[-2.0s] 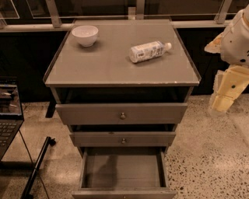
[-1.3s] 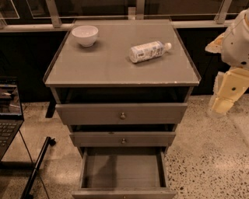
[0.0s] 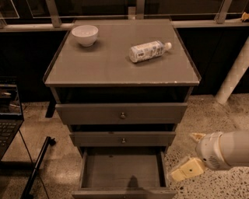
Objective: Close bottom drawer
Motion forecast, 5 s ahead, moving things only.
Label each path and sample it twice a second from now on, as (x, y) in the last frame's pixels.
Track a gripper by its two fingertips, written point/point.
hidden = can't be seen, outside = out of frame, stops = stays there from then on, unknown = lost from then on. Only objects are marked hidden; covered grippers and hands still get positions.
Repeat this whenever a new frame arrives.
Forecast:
robot gripper with yellow fingers: (170, 179)/(170, 173) (163, 164)/(174, 146) (166, 159)/(170, 151) (168, 156)/(168, 153) (166, 163)/(166, 161) (162, 172)/(163, 169) (159, 177)/(160, 175) (160, 176)/(161, 174) (160, 181)/(161, 179) (161, 188)/(162, 186) (161, 193)/(162, 191)

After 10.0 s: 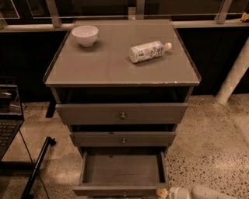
gray wooden drawer: (124, 171) (124, 167) (124, 164) (124, 161) (124, 158) (124, 157) (124, 157) (124, 157) (124, 157) (124, 156) (124, 155)
robot gripper with yellow fingers: (156, 191)/(158, 189) (156, 187)/(157, 185) (155, 184)/(156, 182) (154, 180)/(156, 178) (154, 176)/(155, 175) (153, 172)/(154, 170) (153, 170)/(154, 168) (155, 172)/(156, 170) stops

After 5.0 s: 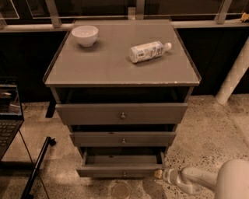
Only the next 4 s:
gray wooden drawer: (124, 155) (124, 153) (124, 150) (124, 145) (124, 142) stops
robot gripper with yellow fingers: (154, 173)/(156, 171) (155, 172)/(156, 170) (156, 167)/(157, 165) (156, 160)/(157, 158) (156, 160)/(158, 158) (159, 165)/(160, 163) (163, 170)/(164, 168) (162, 170)/(164, 168) (158, 169)/(166, 165)

